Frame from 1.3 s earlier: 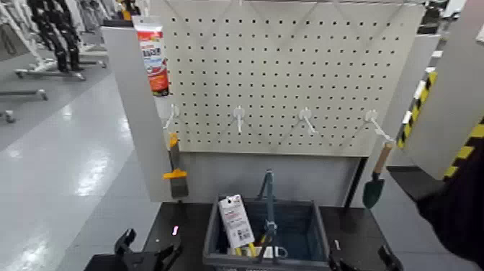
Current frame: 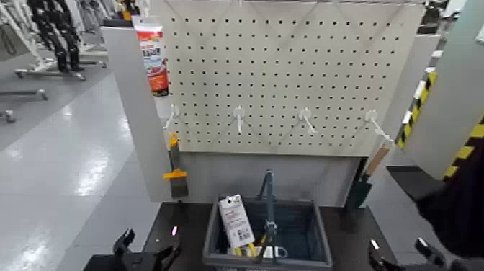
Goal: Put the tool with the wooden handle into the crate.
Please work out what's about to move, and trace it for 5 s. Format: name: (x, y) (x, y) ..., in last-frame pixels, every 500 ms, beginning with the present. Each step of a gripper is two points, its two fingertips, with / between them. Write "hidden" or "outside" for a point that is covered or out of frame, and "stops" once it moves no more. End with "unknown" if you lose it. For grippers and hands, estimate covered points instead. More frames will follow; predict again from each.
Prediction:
robot's right gripper: (370, 249)/(417, 244) (391, 236)/(435, 227) (400, 215)/(441, 201) (401, 200)/(438, 185) (390, 190)/(422, 175) (373, 184)/(402, 169) (362, 178)/(388, 164) (352, 168)/(363, 161) (355, 164)/(356, 164) (357, 165)/(359, 164) (362, 161)/(363, 160)

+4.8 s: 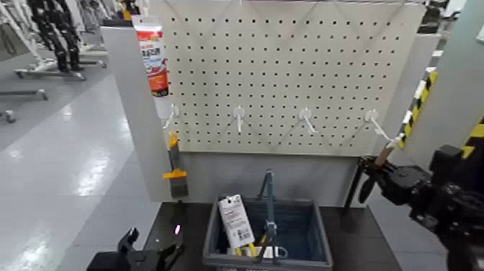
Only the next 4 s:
garden trowel with wooden handle: (374, 172) (373, 171) (361, 171) (333, 190) (308, 214) (290, 234) (285, 241) stops
robot's right gripper: (361, 162)/(362, 161) (359, 159)/(361, 158) (347, 158)/(349, 157) (323, 174)/(324, 174) (305, 192)/(306, 191) (298, 197)/(312, 193) (302, 201)/(326, 195) (317, 203)/(351, 198) (325, 225)/(367, 222)

